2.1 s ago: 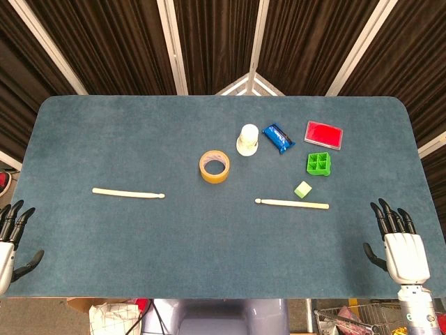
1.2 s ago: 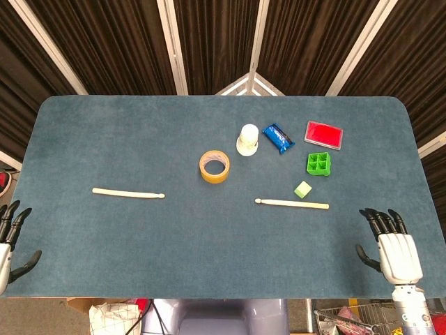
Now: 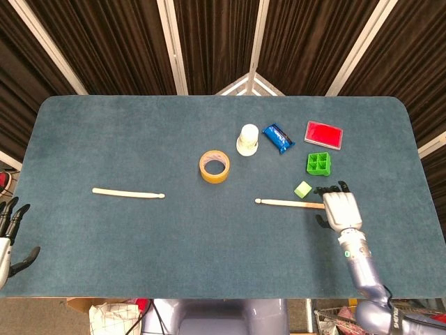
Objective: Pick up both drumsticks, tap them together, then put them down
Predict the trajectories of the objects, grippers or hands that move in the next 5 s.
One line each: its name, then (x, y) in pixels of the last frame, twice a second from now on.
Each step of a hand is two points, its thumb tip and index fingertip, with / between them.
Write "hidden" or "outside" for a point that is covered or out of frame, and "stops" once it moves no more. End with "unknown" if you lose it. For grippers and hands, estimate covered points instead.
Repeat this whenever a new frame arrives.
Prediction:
left robot hand: (39, 247)/(29, 205) (40, 246)/(31, 204) (41, 246)/(32, 204) (43, 246)/(35, 204) stops
right robot hand: (317, 216)/(315, 192) (304, 215)/(301, 195) (304, 214)/(301, 196) (306, 212)/(303, 196) (305, 210)/(301, 195) (305, 210)/(301, 197) (304, 211)/(301, 198) (304, 212)/(300, 199) stops

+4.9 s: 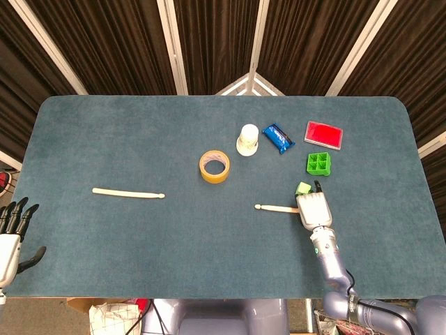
wooden drumstick: (291, 210) (292, 210) (290, 210) (286, 208) (284, 197) (293, 183) (302, 173) (306, 166) (311, 164) (317, 162) (318, 164)
left robot hand: (45, 247)/(38, 205) (46, 248)/(39, 205) (46, 248)/(39, 205) (47, 247)/(40, 204) (47, 241)/(45, 199) (51, 224)/(57, 188) (66, 213)/(73, 183) (88, 206)/(94, 184) (106, 203)/(111, 186) (117, 202)/(121, 189) (115, 202)/(118, 191)
right robot hand: (301, 214)/(298, 202) (301, 214)/(297, 203) (298, 215)/(296, 203) (293, 214)/(292, 204) (291, 205)/(293, 196) (300, 193)/(303, 183) (311, 184)/(315, 175) (312, 178)/(318, 168) (318, 176)/(323, 166) (324, 175)/(329, 166) (324, 176)/(329, 167)

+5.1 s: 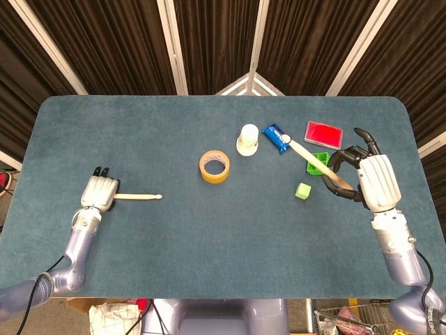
wooden drumstick: (126, 196) (125, 197) (125, 199) (123, 199) (121, 199) (121, 196) (124, 191) (125, 182) (120, 174) (130, 169) (151, 173)
wooden drumstick: (318, 164) (316, 167) (317, 164) (318, 163) (320, 163) (320, 162) (318, 162) (315, 161) (304, 155) (267, 150) (236, 153)
left robot hand: (114, 202)/(118, 191) (114, 202)/(117, 193) (114, 202)/(118, 193) (113, 202)/(117, 194) (112, 202)/(116, 194) (113, 200)/(117, 191) (115, 196)/(119, 187) (117, 188)/(119, 178) (122, 178)/(118, 171) (127, 176)/(122, 169) (146, 179)/(141, 172)
right robot hand: (323, 177)/(329, 167) (322, 179)/(328, 169) (323, 177)/(329, 167) (325, 176)/(330, 166) (327, 176)/(331, 166) (327, 175)/(332, 166) (325, 175)/(330, 165) (322, 174)/(327, 164) (312, 168)/(316, 158) (277, 164)/(280, 154) (247, 164)/(250, 155)

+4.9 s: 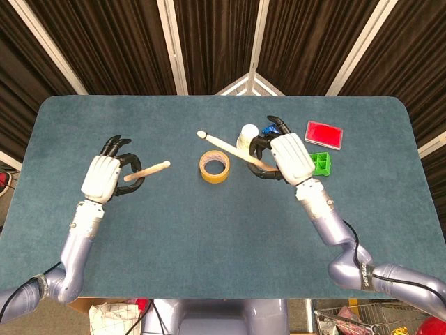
wooden drumstick: (147, 172) (173, 178) (188, 177) (195, 171) (205, 170) (206, 167) (207, 167) (208, 169) (204, 172) (172, 182) (131, 193)
wooden drumstick: (238, 153) (223, 155) (219, 156) (222, 156) (223, 158) (221, 161) (220, 161) (218, 159) (221, 161) (250, 164) (274, 179)
left robot hand: (143, 178)/(138, 171) (167, 184)/(163, 177) (182, 184)/(177, 176) (189, 180)/(184, 172) (198, 179)/(193, 172) (199, 176)/(194, 169) (200, 176)/(195, 169) (202, 177)/(197, 170) (201, 179)/(196, 172) (167, 188)/(163, 181) (124, 199)/(123, 191)
right robot hand: (249, 164)/(252, 154) (236, 167)/(238, 157) (232, 167)/(234, 158) (235, 168)/(237, 158) (236, 169)/(238, 160) (234, 172)/(235, 162) (233, 172)/(235, 162) (232, 171)/(234, 161) (235, 173)/(236, 162) (261, 174)/(262, 164) (282, 187)/(283, 177)

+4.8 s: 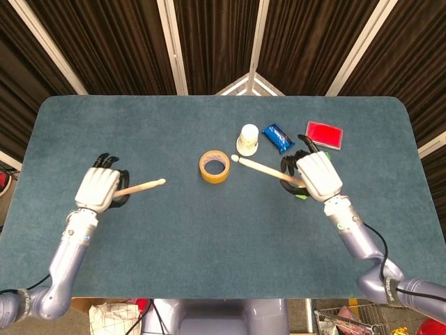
wooden drumstick: (133, 189) (127, 199) (123, 205) (124, 198) (126, 195) stops
wooden drumstick: (274, 172) (274, 188) (275, 201) (281, 200) (283, 200) (285, 200) (286, 197) (284, 201) (286, 204) (289, 201) (289, 206)
left robot hand: (128, 195)/(125, 188) (120, 205)/(119, 197) (115, 211)/(116, 202) (115, 202)/(117, 194) (116, 201)/(118, 192) (114, 201)/(118, 182) (113, 187)/(117, 155) (106, 178)/(110, 142) (98, 179)/(102, 142) (95, 182)/(98, 145) (91, 183)/(94, 147)
right robot hand: (282, 181)/(283, 171) (282, 195)/(282, 185) (284, 207)/(283, 197) (289, 206)/(288, 197) (291, 206)/(290, 197) (293, 205)/(292, 196) (293, 203)/(291, 192) (292, 208)/(289, 195) (295, 211)/(292, 198) (299, 211)/(293, 195) (302, 210)/(294, 190)

